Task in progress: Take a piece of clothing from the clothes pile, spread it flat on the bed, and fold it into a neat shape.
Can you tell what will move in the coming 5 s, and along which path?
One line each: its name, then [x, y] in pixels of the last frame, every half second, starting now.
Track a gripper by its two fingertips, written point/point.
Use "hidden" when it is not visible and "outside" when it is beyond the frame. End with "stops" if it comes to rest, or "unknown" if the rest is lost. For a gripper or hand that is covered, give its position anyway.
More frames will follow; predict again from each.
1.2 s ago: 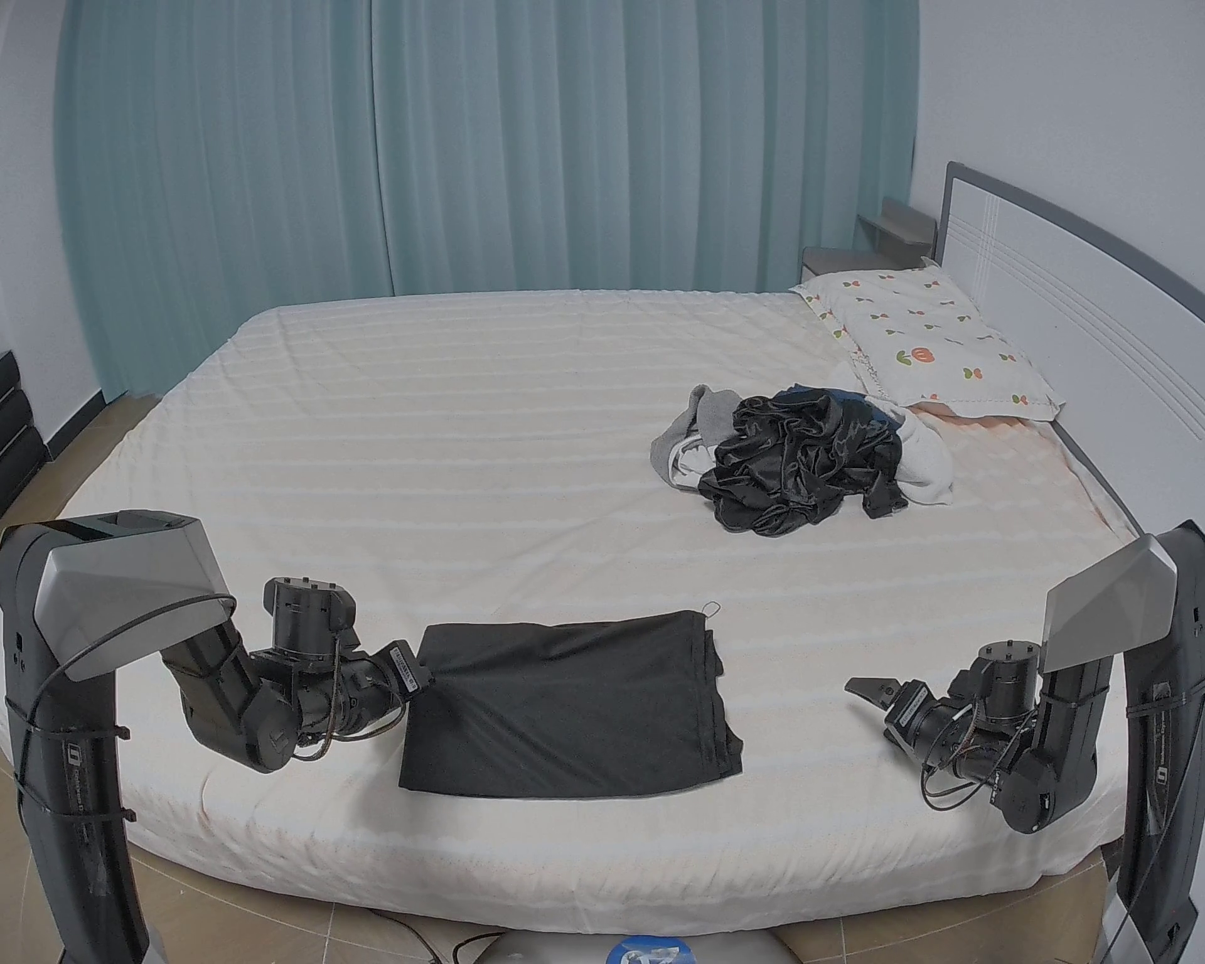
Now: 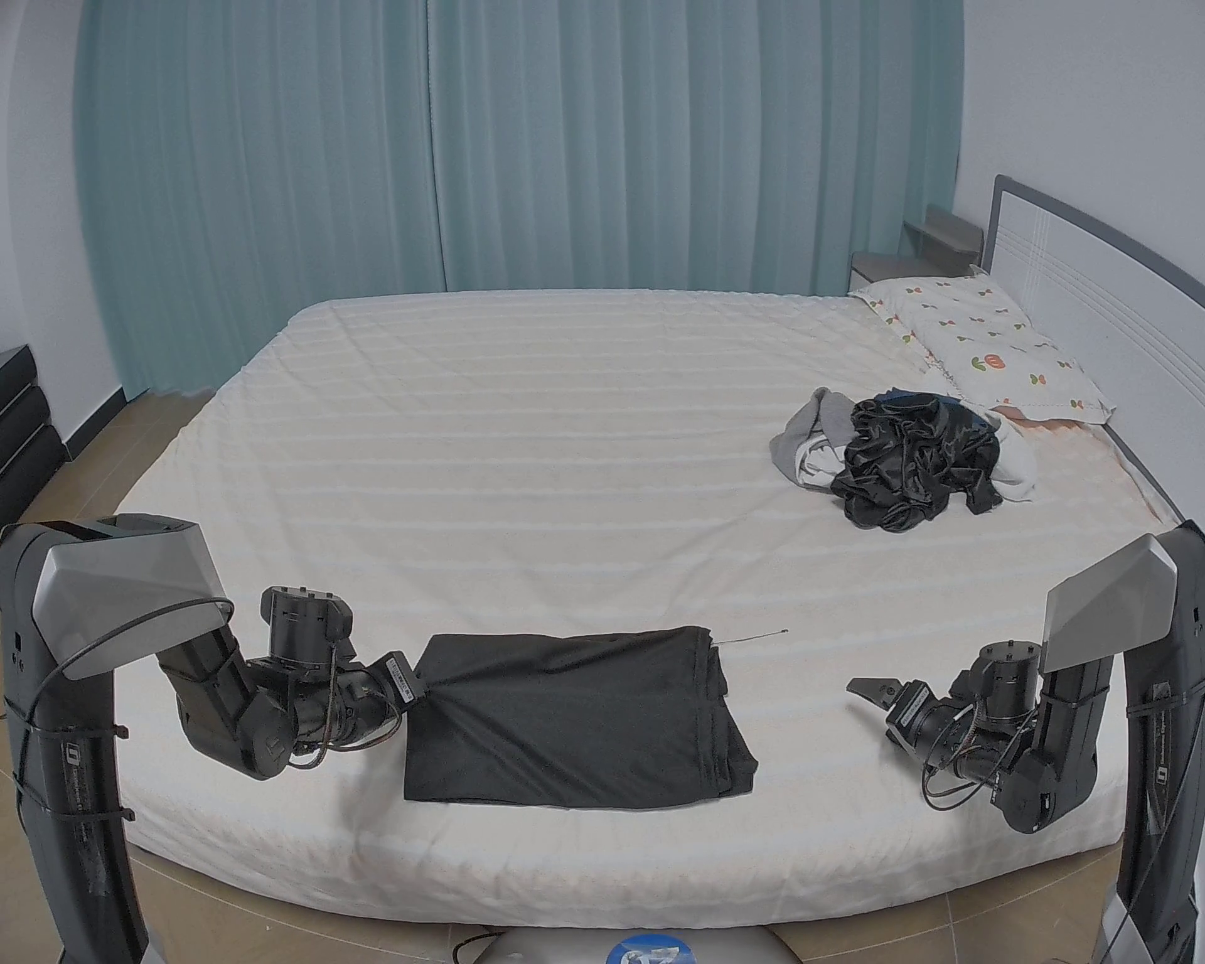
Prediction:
robot's left gripper: [418, 689]/[422, 686] [417, 697]/[421, 694] [415, 708]/[425, 701] [402, 671]/[460, 629] [424, 667]/[476, 630] [436, 652]/[440, 649] [433, 654]/[437, 651] [436, 657]/[439, 654] [438, 660]/[441, 657] [433, 670]/[456, 652] [400, 669]/[454, 622]
robot's right gripper: [853, 679]/[888, 727] [852, 679]/[888, 726] [852, 679]/[888, 727] [817, 683]/[859, 725] [756, 654]/[807, 691] [697, 621]/[756, 651] [673, 625]/[707, 639] [706, 610]/[710, 612] [706, 606]/[710, 608] [687, 594]/[734, 617] [735, 583]/[793, 615]

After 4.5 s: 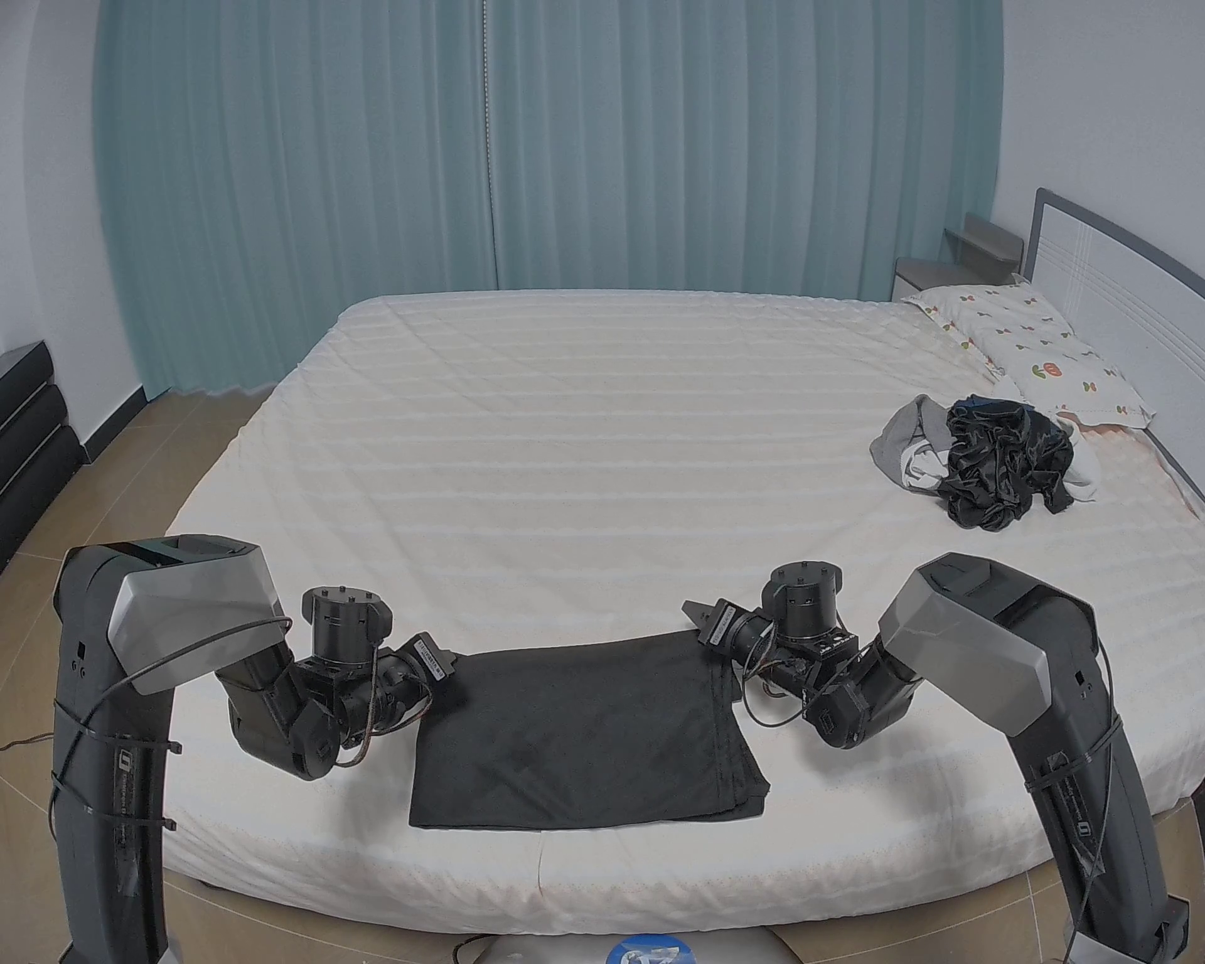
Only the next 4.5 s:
robot's left gripper: [433, 670]/[456, 652] [400, 669]/[454, 622] [340, 598]/[395, 545] [209, 571]/[273, 529] [123, 650]/[190, 637] [86, 742]/[155, 768] [82, 795]/[152, 843] [79, 798]/[159, 855] [61, 805]/[143, 849] [60, 805]/[142, 849]
robot's right gripper: [687, 594]/[734, 617] [735, 583]/[793, 615] [878, 566]/[934, 605] [1029, 573]/[1089, 575] [1082, 739]/[1148, 698] [1118, 838]/[1191, 782] [1145, 808]/outside [1131, 816]/[1202, 752] [1124, 829]/[1182, 767] [1117, 831]/[1180, 778]

